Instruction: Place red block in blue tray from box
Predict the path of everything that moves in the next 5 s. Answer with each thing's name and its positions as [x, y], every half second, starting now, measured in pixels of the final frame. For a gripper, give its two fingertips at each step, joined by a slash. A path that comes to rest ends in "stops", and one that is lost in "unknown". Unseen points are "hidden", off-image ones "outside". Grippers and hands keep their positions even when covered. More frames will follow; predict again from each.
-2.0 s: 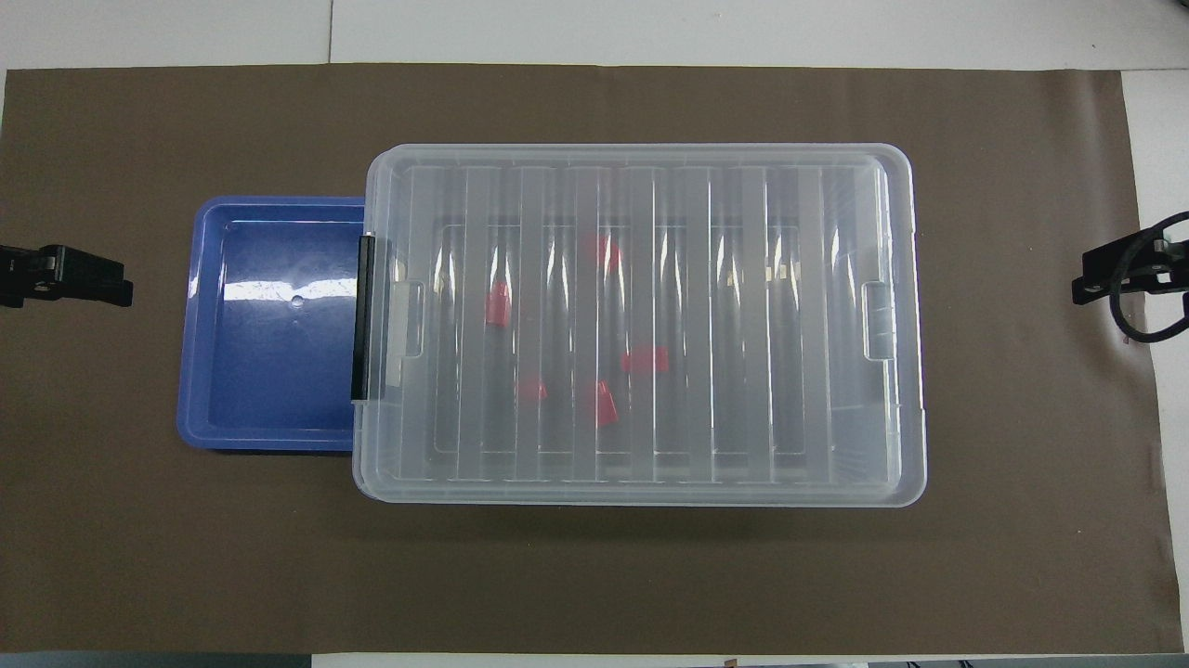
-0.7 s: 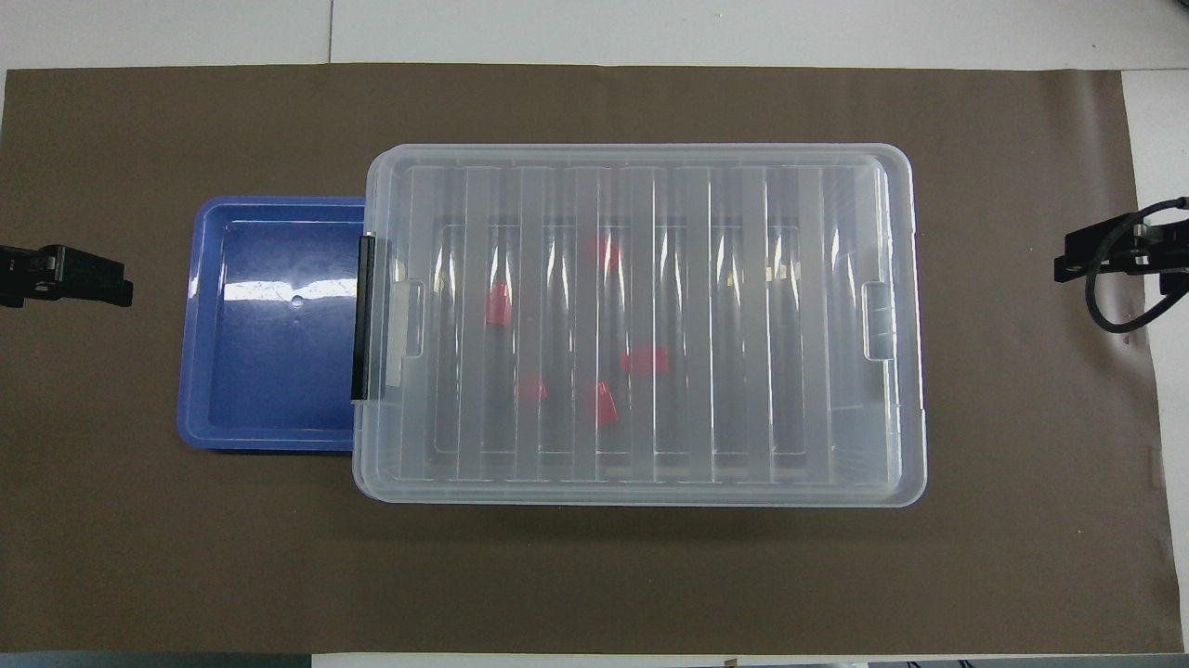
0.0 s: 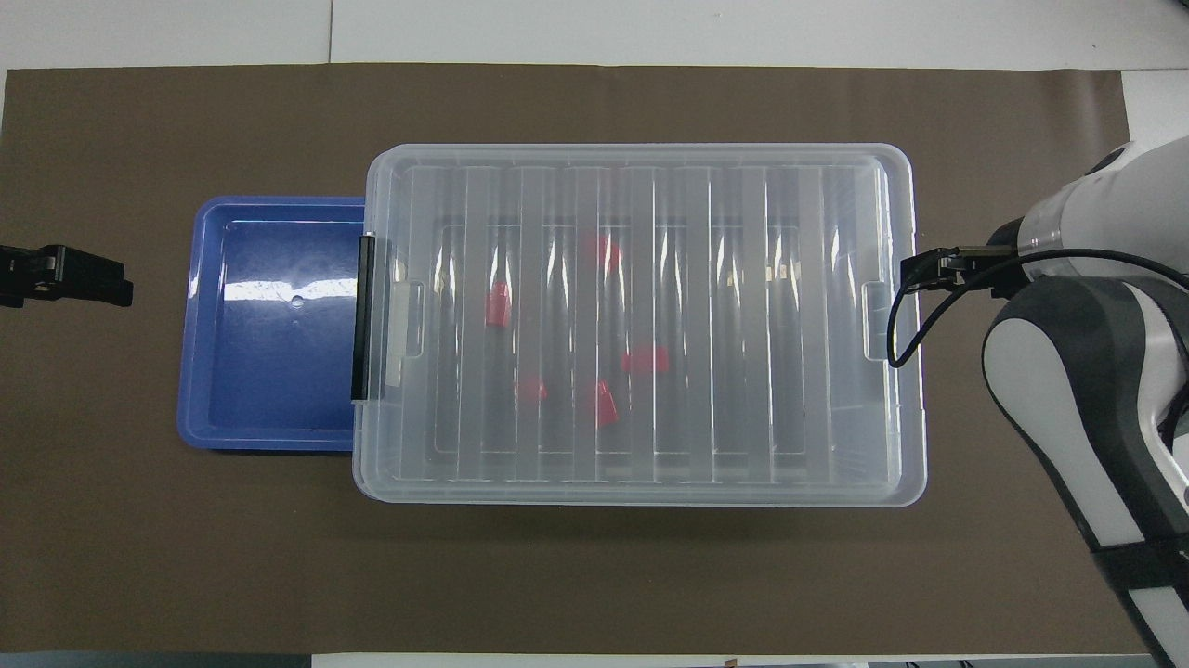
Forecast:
clear ribbed plastic lid: [641, 323] [641, 323] [641, 323] [674, 323] [723, 325] [773, 326] [813, 327] [830, 327] stops
robot's left gripper: [113, 290]/[9, 293] [113, 290]/[9, 293] [113, 290]/[9, 293] [113, 290]/[9, 293] [113, 290]/[9, 293] [115, 290]/[12, 293] [123, 290]/[19, 292] [250, 283]/[151, 280] [433, 311]/[346, 307] [498, 312]/[424, 307] [514, 309]/[446, 305]
robot's right gripper: [996, 284]/[915, 280] [983, 291]/[905, 287] [971, 296]/[895, 291] [998, 296]/[923, 295] [1045, 295]/[971, 299] [1095, 297]/[1021, 306] [1140, 302]/[1066, 314] [1157, 306]/[1083, 318] [1159, 304]/[1084, 317] [1179, 275]/[1098, 291] [1185, 286]/[1092, 297]

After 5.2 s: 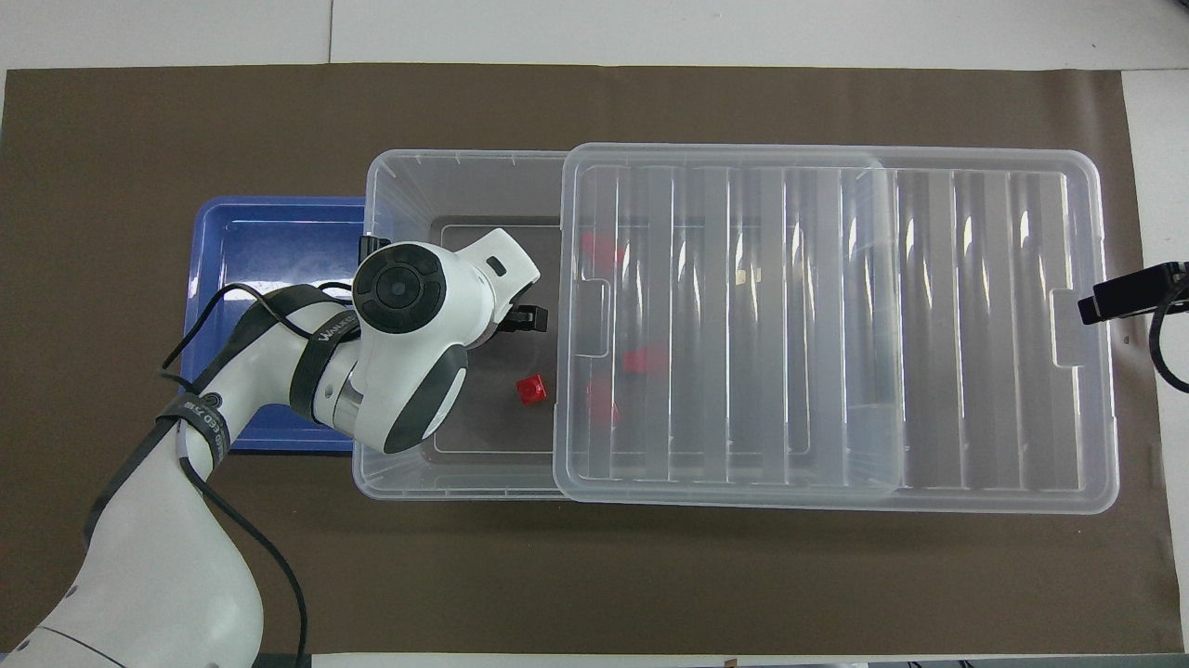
clear ribbed plastic lid: [834, 327] [834, 327] [834, 327] [834, 327] [834, 327] [834, 327] [830, 326] [805, 324] [742, 321] [696, 321] [666, 323]
red block: hidden hidden hidden hidden [376, 304] [272, 305] [271, 310] [296, 303] stops
robot's left gripper: [521, 313]/[455, 309] [510, 312]/[482, 310] [495, 312]/[471, 311] [464, 320]/[436, 319] [345, 324]/[315, 325] [265, 323]/[236, 322] [287, 320]/[262, 318] [300, 314]/[276, 312] [307, 301]/[240, 296] [244, 282]/[161, 276] [126, 266]/[30, 269]
robot's right gripper: [1185, 298]/[1091, 309] [1166, 303]/[1072, 312] [1166, 305]/[1071, 314] [1146, 306]/[1087, 315] [1167, 299]/[1166, 299] [1135, 312]/[1134, 312] [1111, 313]/[1110, 313] [1082, 309]/[1081, 309] [1007, 303]/[1006, 303] [963, 307]/[962, 307] [940, 308]/[940, 308]

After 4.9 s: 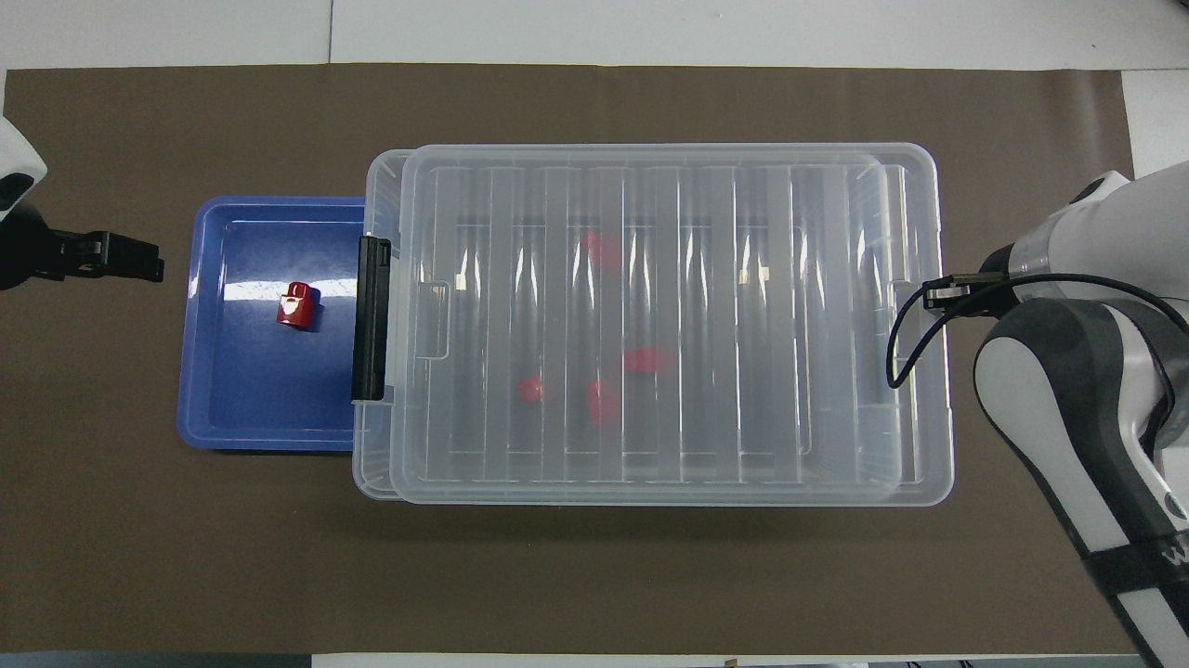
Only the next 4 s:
clear ribbed plastic lid: [671, 323] [653, 323] [645, 325] stops
robot's left gripper: [151, 266]/[57, 266] [103, 275]/[2, 277] [99, 292]/outside [95, 290]/outside [94, 299]/outside stops
robot's right gripper: [945, 308]/[944, 308] [926, 309]/[925, 309] [923, 310]/[922, 310] [922, 310]/[921, 310] [923, 308]/[922, 308] [1014, 295]/[1009, 295] [1145, 311]/[1075, 303] [1178, 308]/[1079, 296] [1174, 302]/[1075, 299]

